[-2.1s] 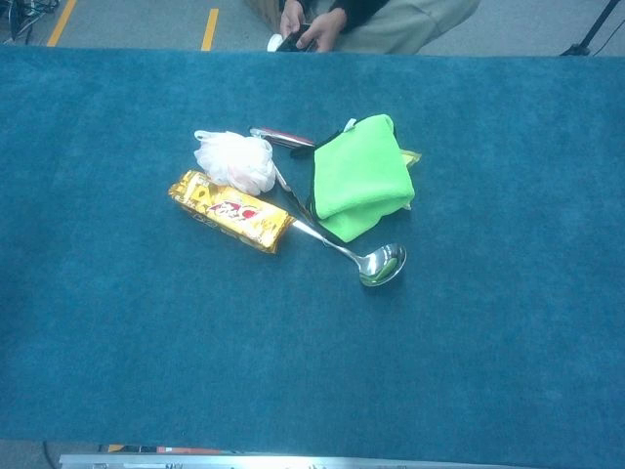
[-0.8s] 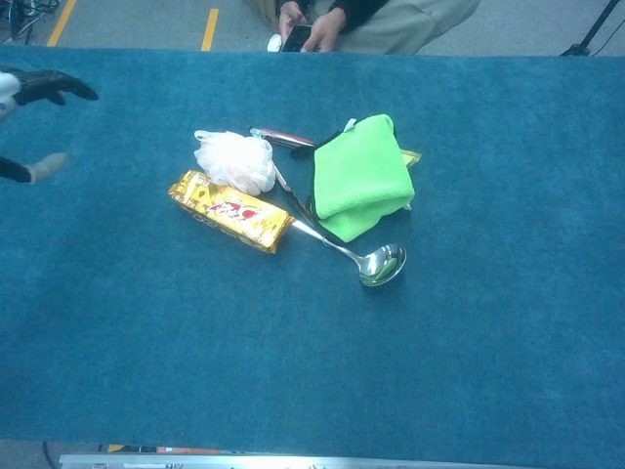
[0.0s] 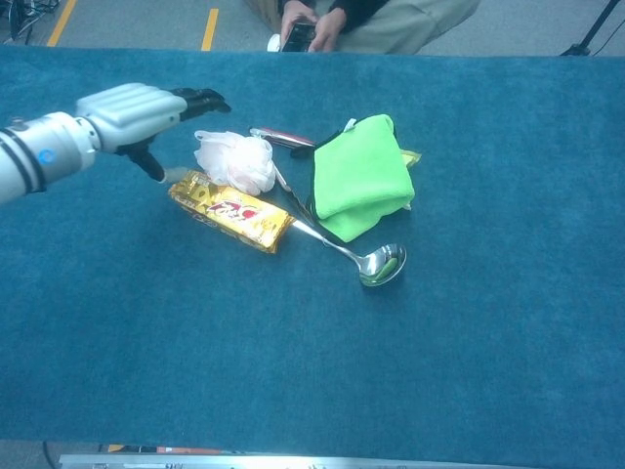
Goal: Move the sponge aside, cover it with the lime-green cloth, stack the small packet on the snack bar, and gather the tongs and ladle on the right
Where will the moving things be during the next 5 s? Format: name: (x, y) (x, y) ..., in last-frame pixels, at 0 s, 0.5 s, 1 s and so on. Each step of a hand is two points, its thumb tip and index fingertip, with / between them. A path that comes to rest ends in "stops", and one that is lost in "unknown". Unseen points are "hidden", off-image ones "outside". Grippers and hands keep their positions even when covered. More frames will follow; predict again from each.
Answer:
white-pink mesh bath sponge: (235, 161) (236, 163) (237, 168) (229, 171) (222, 171) (203, 163) (140, 156) (62, 208) (53, 248) (81, 272) (117, 277)
gold-wrapped snack bar: (231, 211) (231, 211) (229, 213) (225, 218) stops
left robot hand: (189, 173)/(230, 109) (216, 181)/(253, 131) (230, 180)/(248, 152) (222, 173)/(233, 154) (226, 165)/(227, 158) (203, 149)/(205, 144) (132, 140)/(134, 134) (54, 195)/(54, 188) (43, 243)/(46, 230) (70, 266)/(73, 254) (109, 272)/(121, 248)
human hand on the left: (315, 20)/(284, 44) (314, 19)/(283, 44) (308, 19)/(283, 43) (303, 25)/(282, 44) (303, 23)/(281, 45) (302, 22)/(281, 44) (296, 20)/(281, 44) (294, 20)/(281, 44) (295, 20)/(281, 46) (303, 20)/(281, 45) (309, 22)/(282, 44)

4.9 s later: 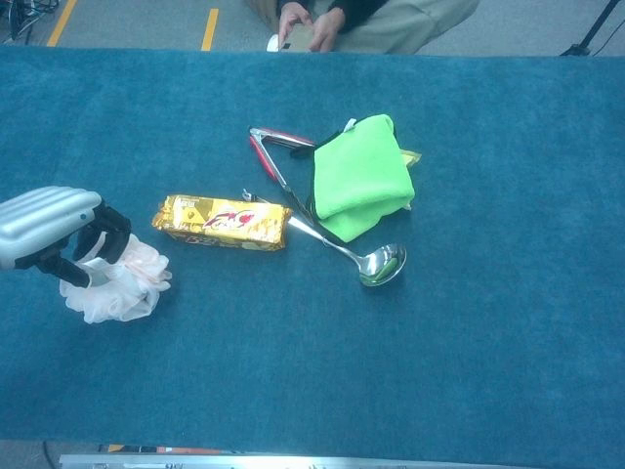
white-pink mesh bath sponge: (115, 278) (126, 275) (112, 310) stops
gold-wrapped snack bar: (223, 222) (223, 222) (223, 222) (223, 222) (222, 222) (221, 221) (209, 180) (183, 143) (176, 146) (179, 154) (179, 154)
left robot hand: (106, 274)/(109, 262) (122, 268)/(165, 193) (159, 222)/(203, 146) (208, 241)/(255, 182) (213, 243)/(255, 193) (216, 238)/(246, 198) (207, 198)/(230, 157) (185, 160)/(202, 121) (172, 156)/(194, 108) (153, 159)/(186, 95) (122, 170)/(161, 94)
human hand on the left: (310, 23)/(281, 44) (309, 19)/(283, 43) (305, 24)/(281, 44) (303, 23)/(281, 45) (303, 23)/(281, 45) (304, 23)/(281, 45) (299, 23)/(281, 45) (296, 23)/(281, 45) (298, 22)/(282, 45) (290, 26)/(270, 45) (257, 43)/(238, 48)
human hand on the right: (311, 48)/(322, 52) (315, 48)/(324, 51) (310, 50)/(322, 53) (301, 48)/(317, 52) (299, 46)/(316, 52) (298, 47)/(316, 52) (297, 47)/(316, 52) (297, 47)/(315, 52) (300, 46)/(317, 52) (303, 37)/(310, 46) (297, 17)/(289, 31)

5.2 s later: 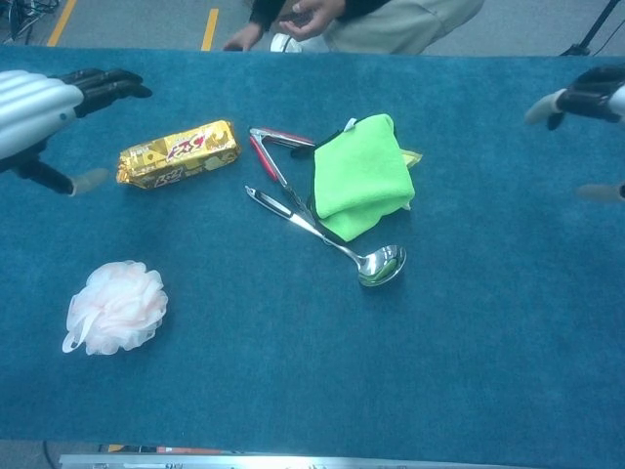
lime-green cloth: (360, 178) (360, 178) (360, 178) (360, 178) (360, 179) (361, 182) (362, 182) (362, 182) (366, 188) (367, 194) (350, 195)
small yellow-green packet: (390, 175) (390, 175) (390, 175) (390, 175) (390, 175) (391, 176) (391, 176) (391, 176) hidden hidden (403, 183)
left robot hand: (109, 175)/(151, 94) (93, 186)/(138, 103) (79, 191)/(122, 107) (64, 194)/(106, 108) (59, 198)/(100, 111) (57, 202)/(97, 115) (60, 207)/(101, 122) (59, 213)/(101, 129) stops
right robot hand: (578, 192)/(527, 120) (513, 191)/(444, 109) (453, 192)/(381, 119) (412, 200)/(347, 143) (393, 197)/(344, 157) (379, 185)/(349, 158) (387, 188)/(350, 147) (406, 202)/(338, 141) (401, 204)/(352, 162) (399, 200)/(367, 176) (384, 194)/(358, 171)
human hand on the left: (243, 50)/(225, 49) outside outside outside (256, 50)/(242, 55) (280, 43)/(269, 50) outside (311, 24)/(302, 34) (318, 31)/(307, 43) stops
human hand on the right: (294, 9)/(280, 25) (288, 25)/(287, 40) (273, 37)/(277, 50) (269, 40)/(267, 49) (283, 33)/(282, 45) (301, 16)/(298, 31) (306, 5)/(297, 22) (314, 11)/(305, 31) (322, 17)/(312, 38) stops

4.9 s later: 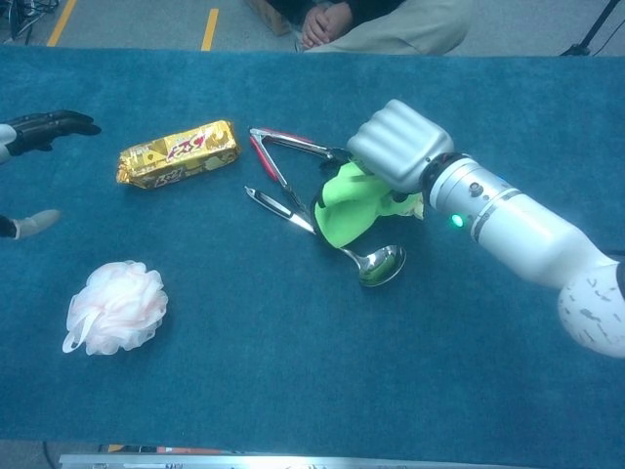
lime-green cloth: (361, 194) (307, 195) (226, 231) (224, 280) (263, 270) (267, 262) (225, 264) (207, 286) (199, 279) stops
left robot hand: (60, 215)/(101, 130) (55, 213)/(96, 127) (34, 212)/(74, 124) (14, 214)/(52, 123) (15, 216)/(54, 125) (14, 214)/(53, 124) (0, 214)/(31, 122) (0, 214)/(17, 122) (0, 215)/(19, 123) (4, 220)/(39, 130) (14, 223)/(50, 137)
right robot hand: (394, 195)/(367, 174) (348, 190)/(321, 162) (266, 219)/(236, 187) (229, 252)/(160, 193) (263, 227)/(177, 150) (249, 224)/(156, 135) (181, 232)/(78, 131) (181, 291)/(94, 199) (208, 278)/(115, 190) (349, 213)/(268, 136) (432, 200)/(361, 134)

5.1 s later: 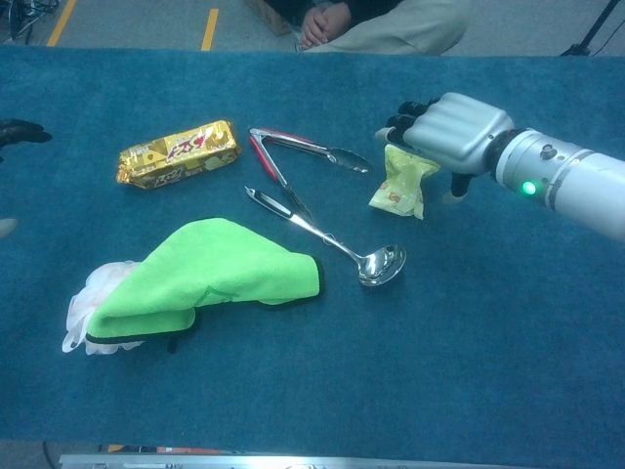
small yellow-green packet: (403, 182) (403, 182) (403, 193) (404, 204) (332, 172) (286, 166) (273, 181) (268, 201) stops
left robot hand: (17, 224)/(52, 138) (17, 224)/(52, 137) (15, 225)/(50, 138) (18, 225)/(52, 138) (8, 224)/(42, 136) (0, 223)/(27, 134) (0, 220)/(19, 128) (0, 219)/(23, 126) (0, 227)/(24, 135) (0, 231)/(17, 141) (0, 233)/(16, 144)
right robot hand: (445, 199)/(377, 136) (446, 209)/(381, 151) (439, 206)/(395, 167) (432, 203)/(405, 183) (364, 177)/(339, 143) (312, 171)/(289, 136) (296, 168)/(257, 111) (334, 170)/(281, 83) (375, 175)/(332, 105) (371, 177)/(337, 123) (361, 174)/(331, 129)
human hand on the left: (317, 33)/(307, 45) (329, 22)/(323, 34) outside outside outside outside outside (327, 30)/(318, 42) (297, 43)/(293, 52) (295, 44)/(290, 52) (292, 43)/(287, 52)
human hand on the right: (323, 19)/(313, 39) (328, 5)/(320, 23) (365, 13)/(356, 28) (368, 12)/(362, 25) (370, 13)/(363, 25) (370, 12)/(363, 24) (368, 10)/(363, 23) (356, 10)/(348, 26) (347, 14)/(334, 31) stops

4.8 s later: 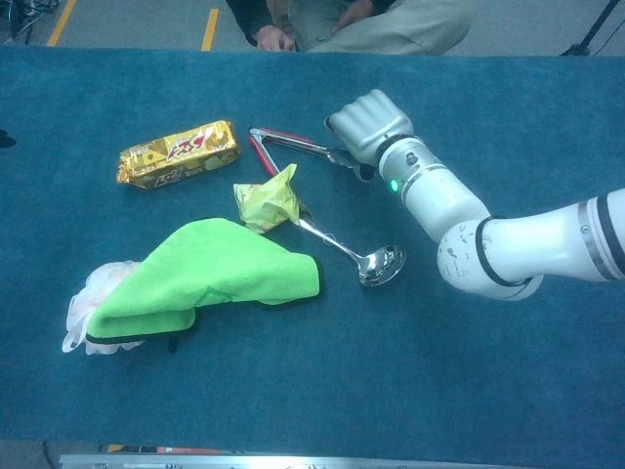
small yellow-green packet: (268, 201) (268, 201) (267, 202) (271, 208) (280, 216) stops
red-handled metal tongs: (298, 166) (298, 166) (301, 168) (318, 172) (375, 173) (438, 183) (457, 207) (463, 225) stops
left robot hand: (0, 233)/(16, 143) (0, 234)/(16, 146) (0, 236)/(12, 146) (0, 238)/(12, 149) (0, 241)/(25, 152) (3, 244)/(43, 155) (7, 244)/(46, 156) (5, 243)/(44, 154) (2, 242)/(42, 154) (1, 245)/(42, 159) (0, 246)/(39, 159)
right robot hand: (359, 175)/(329, 128) (363, 174)/(335, 130) (359, 172)/(339, 143) (365, 165)/(353, 147) (415, 157)/(404, 141) (476, 160)/(463, 143) (494, 167)/(468, 138) (482, 183)/(433, 131) (445, 238)/(382, 183) (421, 291)/(353, 248) (401, 284)/(358, 256)

